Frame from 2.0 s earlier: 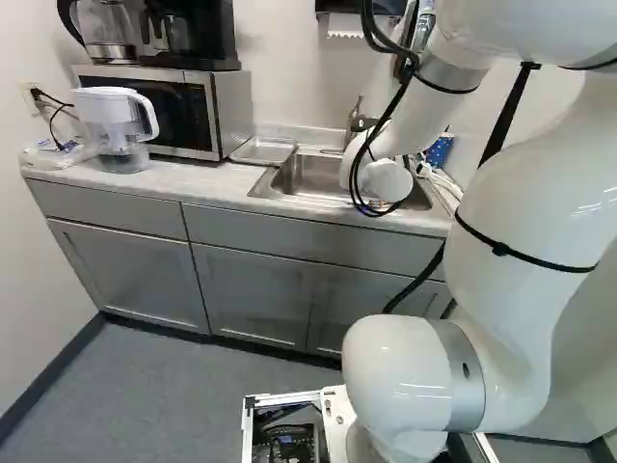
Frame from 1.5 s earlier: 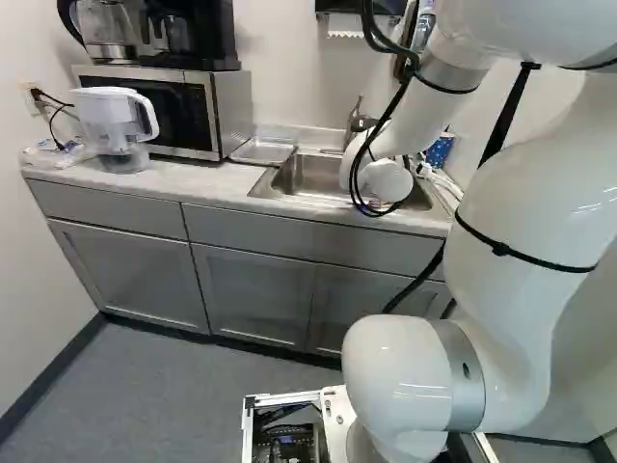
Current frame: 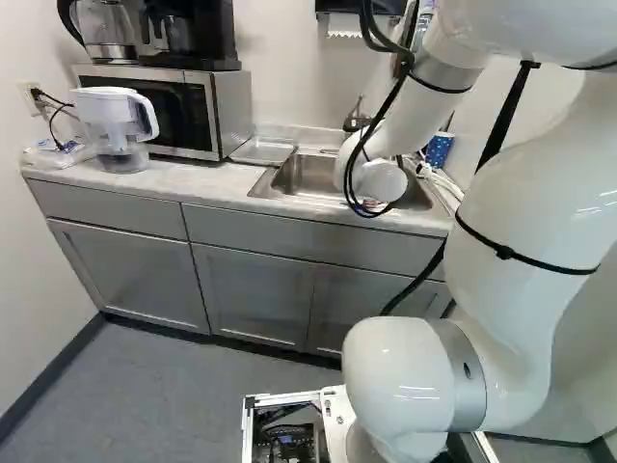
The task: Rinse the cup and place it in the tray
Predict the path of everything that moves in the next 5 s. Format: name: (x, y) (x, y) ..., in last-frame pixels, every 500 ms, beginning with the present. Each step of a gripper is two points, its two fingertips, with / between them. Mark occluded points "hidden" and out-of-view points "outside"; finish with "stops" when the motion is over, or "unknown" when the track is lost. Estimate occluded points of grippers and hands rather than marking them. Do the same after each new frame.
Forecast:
dark blue cup: hidden hidden hidden hidden hidden (300, 131) (298, 130) (296, 128) (293, 126) stops
black gripper with orange tips: (346, 164)/(369, 168) (334, 161)/(357, 165) (321, 153)/(344, 157) (309, 144)/(332, 147) (297, 134)/(320, 137) (290, 127)/(312, 130) (290, 123)/(310, 132) (290, 119)/(307, 133) (290, 114)/(302, 133) (290, 112)/(298, 133) (291, 110)/(295, 132)

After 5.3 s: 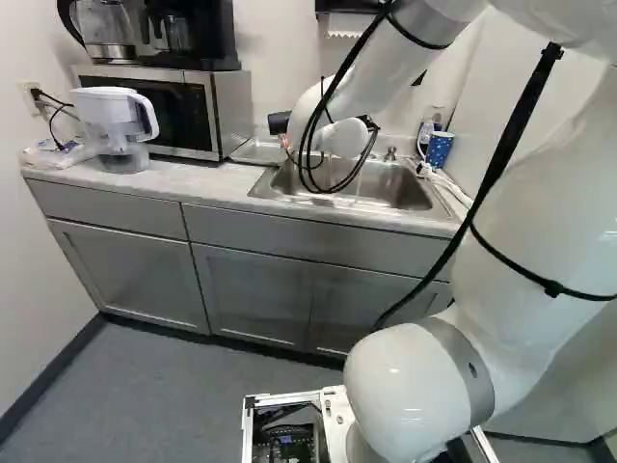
black gripper with orange tips: (291, 109)/(293, 131) (294, 108)/(291, 130) (297, 107)/(288, 128) (298, 107)/(287, 128) (297, 107)/(287, 128) (294, 108)/(290, 130) (291, 109)/(293, 131) (289, 111)/(296, 132) (289, 113)/(300, 133) (290, 116)/(304, 133) (290, 121)/(309, 133)

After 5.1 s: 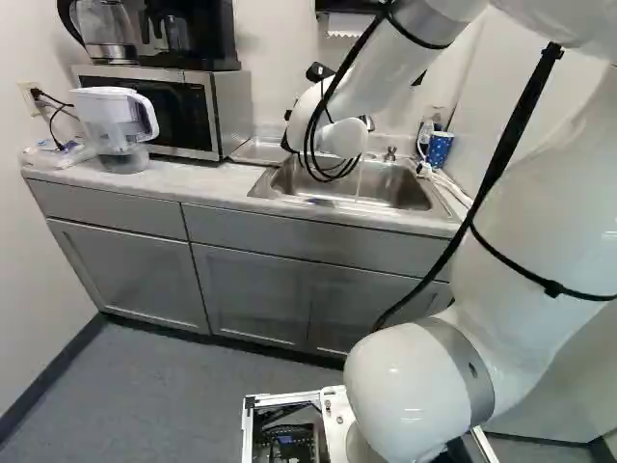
dark blue cup: (298, 130) (298, 130) (298, 130) hidden hidden hidden hidden (272, 138) stops
black gripper with orange tips: (290, 122)/(309, 133) (289, 124)/(309, 131) (288, 126)/(309, 129) (282, 125)/(304, 127) (273, 123)/(295, 124) (267, 126)/(289, 128) (263, 133)/(285, 134) (260, 136)/(284, 138) (256, 135)/(289, 137) (253, 128)/(296, 131) (259, 119)/(304, 122)

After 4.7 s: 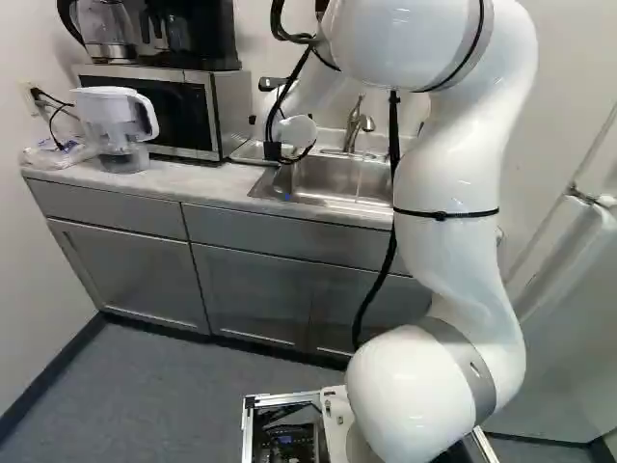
black gripper with orange tips: (254, 124)/(298, 127) (263, 115)/(308, 118) (278, 105)/(322, 108) (292, 96)/(336, 100) (306, 91)/(350, 95) (315, 88)/(359, 92) (322, 87)/(367, 92) (324, 90)/(368, 95) (325, 94)/(369, 100) (326, 99)/(369, 105) (326, 103)/(369, 109)

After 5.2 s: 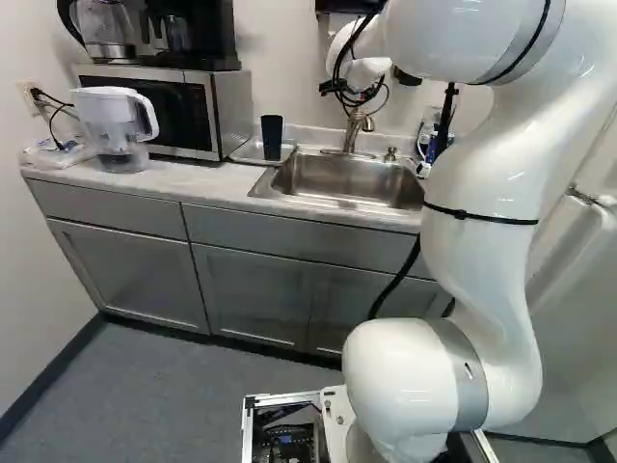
dark blue cup: (272, 138) (272, 138) (272, 138) (272, 138) (272, 138) (272, 138) (272, 138) (272, 137) (273, 134) (274, 131) (254, 128)
metal faucet lever: (356, 108) (356, 108) (356, 108) (356, 108) (356, 108) (356, 108) (356, 108) (355, 108) (353, 106) (350, 105) (325, 102)
black gripper with orange tips: (326, 104)/(369, 110) (330, 108)/(374, 114) (337, 115)/(382, 121) (342, 128)/(389, 135) (346, 147)/(393, 154) (347, 154)/(395, 162) (348, 158)/(395, 166) stops

